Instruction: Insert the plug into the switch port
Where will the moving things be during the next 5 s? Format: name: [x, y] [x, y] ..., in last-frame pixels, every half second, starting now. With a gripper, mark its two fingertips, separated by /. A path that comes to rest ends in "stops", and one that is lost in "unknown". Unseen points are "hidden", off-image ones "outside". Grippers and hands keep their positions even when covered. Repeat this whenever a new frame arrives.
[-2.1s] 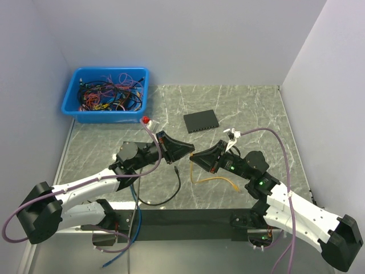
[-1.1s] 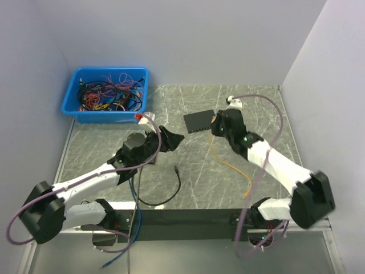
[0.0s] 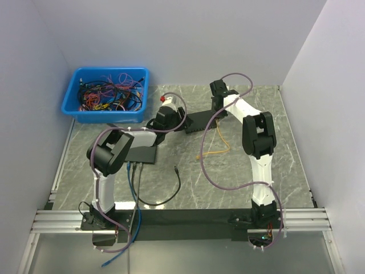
orange network cable: [229, 148] [226, 145] [223, 145] [221, 157] [220, 171] [218, 182] [217, 189] [216, 197] stops
small black network switch: [200, 122] [197, 122] [194, 122] [191, 132] [187, 145] [184, 150] stops
robot's left gripper: [185, 123]/[192, 121] [182, 126]/[189, 125] [178, 128]/[185, 126] [174, 135]/[182, 133] [170, 156]/[177, 154] [165, 160]/[174, 157] [162, 137]/[170, 135] [169, 139]/[176, 137] [172, 140]/[179, 139] stops
robot's right gripper: [216, 118]/[217, 119] [212, 121]/[213, 121] [210, 121]/[211, 121] [204, 124]/[205, 124] [201, 141]/[203, 141] [211, 150]/[212, 150] [196, 170]/[198, 170] [189, 174]/[190, 174] [186, 171]/[187, 171] [185, 169]/[186, 169] [187, 167]/[188, 167]

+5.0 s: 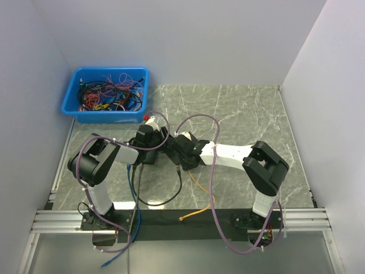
orange network cable: [213, 197] [210, 197] [215, 196] [211, 191] [212, 192] [216, 193] [218, 194] [220, 195] [222, 192] [223, 189] [221, 187]
robot's left gripper: [171, 143]/[178, 142] [171, 143]/[178, 142] [171, 143]/[177, 142] [171, 143]/[177, 143] [172, 143]/[178, 143] [175, 143]/[180, 144] [176, 144]/[180, 145] [177, 145]/[181, 147] [179, 145]/[181, 147] [177, 145]/[180, 147] [174, 142]/[181, 145]

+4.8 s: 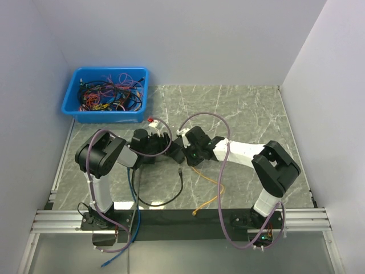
orange network cable: [222, 187] [219, 187] [221, 185] [222, 182] [222, 180] [222, 177] [188, 162] [163, 160] [164, 162] stops
small black network switch: [184, 148] [183, 147] [184, 144] [186, 142] [187, 140] [187, 139] [190, 141] [193, 143] [198, 146] stops
robot's left gripper: [174, 144]/[180, 147] [175, 142]/[181, 144] [177, 138]/[182, 140] [180, 136]/[184, 138] [180, 135]/[184, 137] [180, 134]/[183, 135] [184, 135]/[186, 137] [185, 137]/[188, 138] [184, 146]/[188, 148] stops
robot's right gripper: [188, 163]/[189, 163] [186, 164]/[187, 164] [190, 160]/[191, 160] [192, 157]/[193, 156] [192, 156]/[193, 156] [192, 154]/[193, 153] [180, 129]/[180, 129] [180, 130]/[185, 128] [198, 142]/[213, 143] [196, 152]/[210, 153] [188, 158]/[202, 156]

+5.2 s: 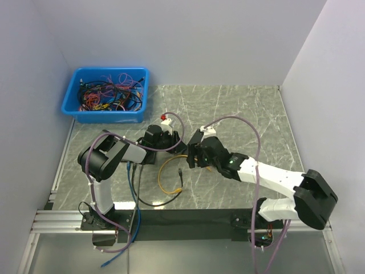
orange network cable: [166, 162] [167, 162] [167, 161] [164, 158] [167, 138] [171, 118] [165, 118] [165, 118] [166, 118] [186, 130] [210, 160]
robot's left gripper: [182, 145]/[186, 146] [181, 144]/[186, 146] [181, 144]/[185, 145] [180, 144]/[184, 145] [165, 134]/[171, 135] [171, 146]/[176, 148] [183, 156]/[189, 159] [182, 152]/[187, 154] [181, 151]/[183, 152] [187, 165]/[188, 167] [186, 187]/[187, 189]
robot's right gripper: [187, 159]/[202, 156] [196, 170]/[212, 168] [198, 171]/[213, 169] [201, 169]/[202, 169] [194, 155]/[195, 155] [191, 145]/[192, 145] [183, 145]/[184, 145] [182, 148]/[182, 148] [179, 148]/[181, 148] [201, 135]/[212, 132] [191, 170]/[193, 160]

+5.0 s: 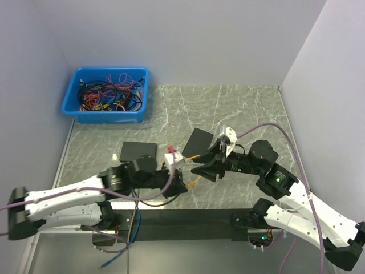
orange network cable: [212, 162] [203, 162] [197, 167] [195, 167] [192, 171] [193, 174] [191, 176] [191, 176] [194, 175] [222, 157] [243, 174]
robot's left gripper: [186, 187]/[187, 189] [178, 190]/[179, 191] [176, 192]/[177, 194] [171, 193]/[172, 195] [169, 194]/[170, 196] [167, 194]/[168, 196] [166, 193]/[167, 195] [165, 193]/[166, 195] [162, 187]/[166, 192] [155, 177]/[164, 186] [159, 155]/[174, 158]
robot's right gripper: [191, 170]/[193, 160] [178, 192]/[176, 180] [172, 192]/[171, 183] [171, 192]/[170, 184] [171, 192]/[170, 187] [170, 193]/[170, 190] [169, 194]/[168, 191] [169, 194]/[168, 192] [169, 193]/[169, 191] [185, 161]/[186, 159] [210, 137]/[212, 137]

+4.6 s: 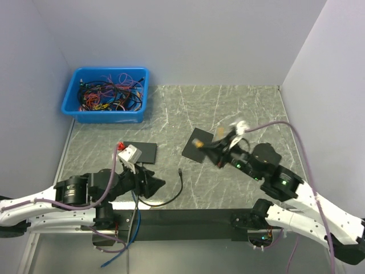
orange network cable: [229, 153] [246, 179] [240, 179] [230, 180] [229, 178] [233, 177] [233, 177] [228, 176] [224, 176] stops
small black network switch: [197, 145] [197, 145] [197, 145] [194, 142] [192, 140] [192, 140] [192, 140] [187, 142] [183, 145] [180, 149] [180, 149]
robot's left gripper: [155, 173]/[165, 180] [158, 147]/[172, 148] [173, 135]/[183, 135] [181, 135]/[189, 135] [180, 133]/[187, 133] [182, 133]/[189, 134] [185, 131]/[192, 133] [185, 132]/[191, 134] [177, 139]/[183, 140] stops
robot's right gripper: [199, 146]/[200, 145] [215, 148]/[216, 148] [210, 157]/[211, 157] [196, 160]/[198, 160] [197, 159]/[199, 159] [200, 161]/[202, 161] [197, 158]/[199, 158] [193, 156]/[195, 156] [184, 165]/[186, 164] stops

